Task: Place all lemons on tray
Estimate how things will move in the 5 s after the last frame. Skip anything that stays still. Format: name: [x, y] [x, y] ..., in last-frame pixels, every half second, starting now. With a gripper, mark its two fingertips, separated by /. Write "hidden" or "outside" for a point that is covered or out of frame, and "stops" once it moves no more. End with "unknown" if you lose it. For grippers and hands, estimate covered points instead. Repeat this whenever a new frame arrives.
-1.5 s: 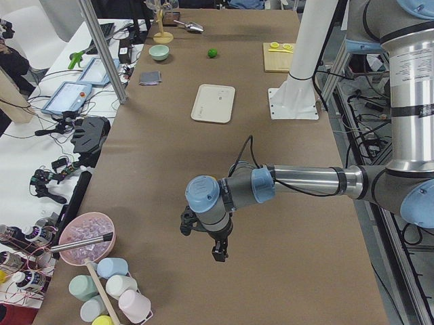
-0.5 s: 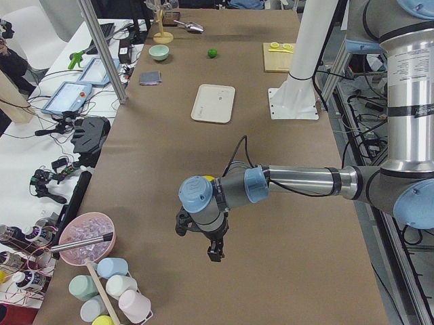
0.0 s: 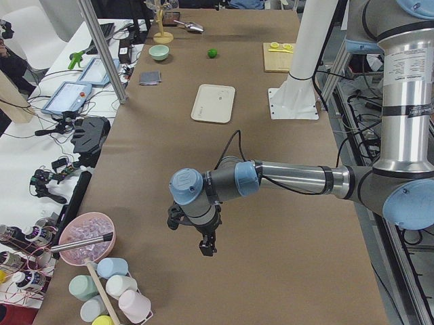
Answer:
yellow lemon: hidden hidden [208, 183] [208, 183] [208, 183] [208, 183] [208, 183] [209, 181] [210, 180] [209, 166] [208, 151]
green lime: [212, 53] [212, 53] [212, 53] [212, 53] [212, 53] [212, 53] [212, 53] [212, 53] [212, 53] [212, 59] [212, 65]
left gripper: [207, 255]/[210, 250] [202, 232]/[204, 226] [197, 208]/[198, 203] [198, 194]/[199, 189] [201, 183]/[201, 177] [203, 187]/[204, 179] [205, 190]/[206, 180] [207, 189]/[208, 179] [209, 188]/[210, 177] [208, 173]/[209, 163] [206, 158]/[207, 148]
right gripper: outside outside [212, 20]/[212, 17] [209, 29]/[210, 26] [207, 40]/[208, 37] [210, 51]/[211, 47] [211, 55]/[212, 51] [211, 56]/[212, 52] [210, 57]/[212, 53] [210, 63]/[211, 58] [210, 69]/[211, 64]

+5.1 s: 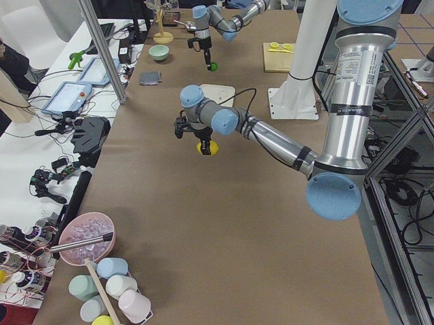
yellow lemon: [207, 148] [205, 132] [202, 117] [204, 104] [213, 98] [221, 93] [219, 98] [217, 102] stops
green lime: [212, 66] [213, 75] [214, 83] [214, 89] [213, 89] [213, 89] [213, 89] [213, 89] hidden hidden hidden
left gripper: [206, 154]/[207, 145] [205, 139]/[204, 130] [203, 123]/[202, 115] [205, 110]/[203, 103] [216, 102]/[212, 97] [225, 97]/[220, 93] [223, 100]/[219, 96] [219, 105]/[216, 101] [211, 113]/[208, 109] [202, 122]/[201, 117] [199, 147]/[198, 142]
right gripper: [210, 70]/[211, 66] [208, 75]/[209, 70] [207, 79]/[207, 74] [206, 77]/[207, 71] [207, 57]/[208, 53] [208, 39]/[209, 35] [210, 29]/[211, 26] [212, 22]/[212, 19] outside outside outside

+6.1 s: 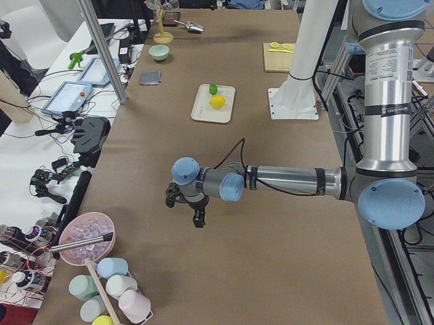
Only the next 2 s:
left gripper: [199, 227]/[200, 221] [204, 228]/[205, 222] [209, 228]/[211, 222] [212, 230]/[213, 224] [213, 232]/[214, 226]

